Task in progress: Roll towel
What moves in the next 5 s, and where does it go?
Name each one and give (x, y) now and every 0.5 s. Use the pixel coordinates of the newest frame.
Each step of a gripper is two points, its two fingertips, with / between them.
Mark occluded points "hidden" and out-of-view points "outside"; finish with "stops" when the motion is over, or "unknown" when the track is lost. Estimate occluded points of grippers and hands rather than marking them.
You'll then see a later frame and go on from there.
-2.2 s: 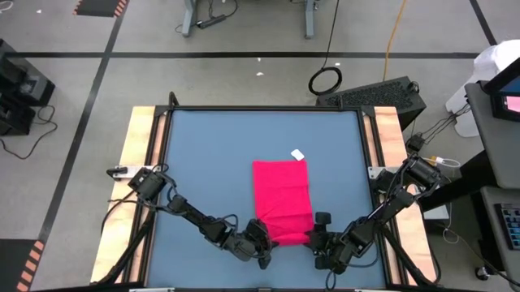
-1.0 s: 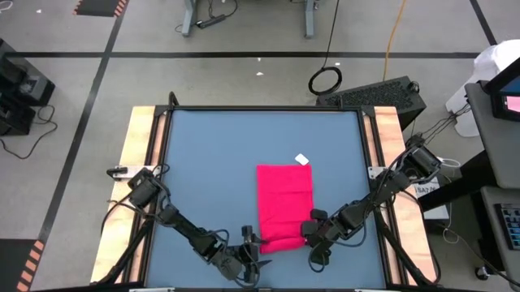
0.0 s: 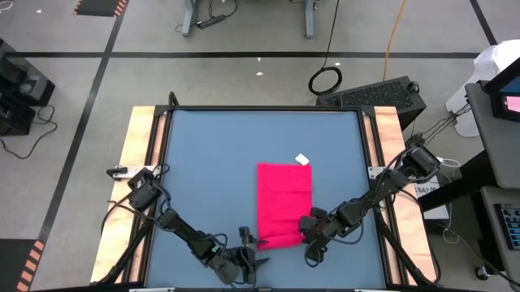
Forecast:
robot's left gripper: (269, 242)/(270, 259) (268, 238)/(269, 252) (268, 238)/(270, 247) (272, 240)/(272, 241) (278, 239)/(279, 241) (279, 239)/(279, 240) (278, 236)/(280, 245) (280, 231)/(282, 247) (280, 234)/(282, 249) (279, 238)/(280, 242) (282, 235)/(282, 236)
robot's right gripper: (303, 241)/(303, 239) (301, 241)/(301, 239) (301, 243)/(302, 239) (308, 253)/(306, 240) (309, 248)/(308, 233) (310, 243)/(310, 231) (310, 242)/(310, 234) (309, 235)/(309, 234) (309, 236)/(309, 235) (307, 235)/(307, 234) (319, 247)/(316, 237)

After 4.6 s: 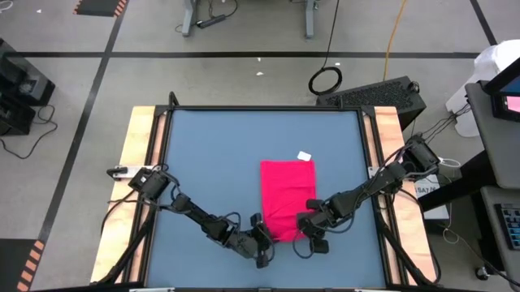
pink towel: (289, 200) (293, 200) (295, 198) (295, 196) stops
robot's left gripper: (280, 240)/(280, 240) (282, 234)/(283, 234) (283, 230)/(283, 231) (282, 228)/(282, 229) (280, 227)/(282, 232) (278, 226)/(280, 239) (276, 222)/(278, 235) (276, 220)/(277, 231) (278, 223)/(279, 223) (279, 226)/(280, 227) (276, 227)/(277, 228)
robot's right gripper: (307, 235)/(307, 233) (320, 247)/(317, 236) (319, 244)/(317, 232) (318, 234)/(317, 228) (317, 233)/(317, 232) (316, 232)/(316, 231) (315, 231)/(314, 231) (314, 231)/(314, 231) (317, 234)/(316, 230) (316, 240)/(316, 228) (312, 235)/(313, 223)

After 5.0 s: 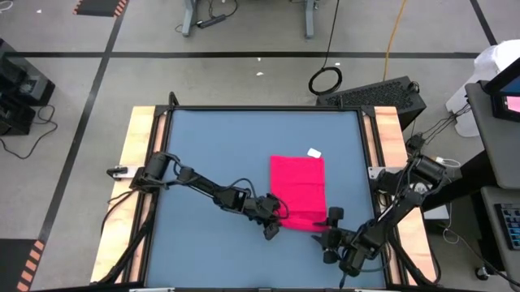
robot's left gripper: (276, 227)/(277, 228) (275, 228)/(276, 229) (276, 227)/(276, 228) (276, 226)/(277, 236) (282, 228)/(282, 242) (280, 224)/(281, 238) (278, 224)/(279, 227) (280, 224)/(280, 225) (280, 220)/(281, 221) (283, 217)/(283, 218) (289, 216)/(290, 228)
robot's right gripper: (312, 235)/(313, 223) (311, 233)/(313, 223) (312, 231)/(314, 222) (315, 229)/(315, 228) (310, 223)/(310, 222) (310, 223)/(310, 222) (310, 224)/(310, 222) (321, 236)/(319, 225) (319, 230)/(317, 219) stops

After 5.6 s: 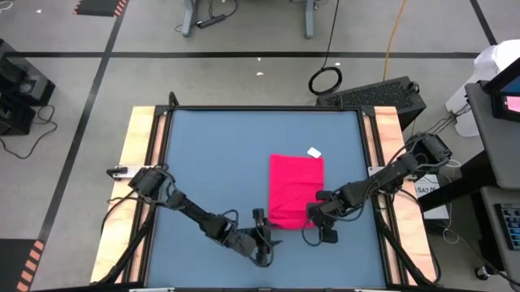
pink towel: (296, 192) (296, 192) (297, 192) (298, 196) (296, 198) (296, 197) (295, 197) (294, 198) (295, 200) stops
robot's left gripper: (282, 227)/(283, 242) (282, 221)/(282, 235) (281, 217)/(282, 223) (283, 223)/(283, 225) (282, 225)/(283, 226) (279, 227)/(280, 228) (279, 227)/(279, 228) (282, 226)/(283, 229) (284, 223)/(284, 237) (282, 229)/(282, 245) (282, 228)/(283, 237)
robot's right gripper: (317, 225)/(317, 225) (316, 227)/(316, 227) (317, 230)/(316, 228) (324, 238)/(322, 228) (313, 245)/(314, 235) (309, 243)/(311, 231) (307, 236)/(309, 224) (309, 233)/(312, 224) (309, 232)/(310, 229) (310, 237)/(311, 234) (310, 237)/(310, 235)

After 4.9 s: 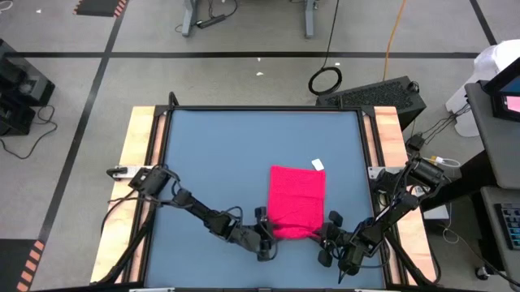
pink towel: (296, 203) (299, 204) (300, 205) (300, 205) (299, 205) (299, 205) (299, 205) (302, 207) (305, 212) stops
robot's right gripper: (310, 237)/(310, 234) (313, 244)/(314, 237) (318, 255)/(318, 242) (309, 246)/(311, 233) (307, 240)/(309, 228) (307, 238)/(308, 233) (307, 238)/(307, 235) (306, 242)/(307, 238) (312, 253)/(312, 245) (319, 261)/(317, 246) (310, 253)/(311, 244)

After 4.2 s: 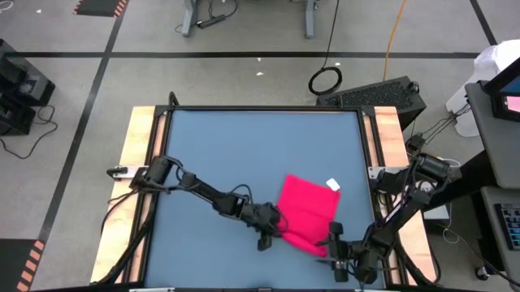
pink towel: (306, 215) (306, 213) (305, 212) (305, 210) (303, 211) (293, 210) (282, 216) (283, 218) (285, 219) (288, 219) (290, 217)
robot's left gripper: (280, 235)/(280, 237) (280, 232)/(281, 235) (281, 232)/(281, 235) (277, 212)/(276, 218) (283, 202)/(282, 207) (267, 204)/(268, 205) (264, 217)/(264, 221) (253, 211)/(255, 226) (265, 220)/(264, 231) (273, 195)/(273, 200) (268, 195)/(269, 199)
robot's right gripper: (315, 260)/(314, 246) (315, 259)/(314, 246) (311, 248)/(311, 246) (307, 245)/(307, 245) (307, 248)/(307, 247) (300, 242)/(300, 241) (300, 243)/(300, 243) (301, 248)/(301, 247) stops

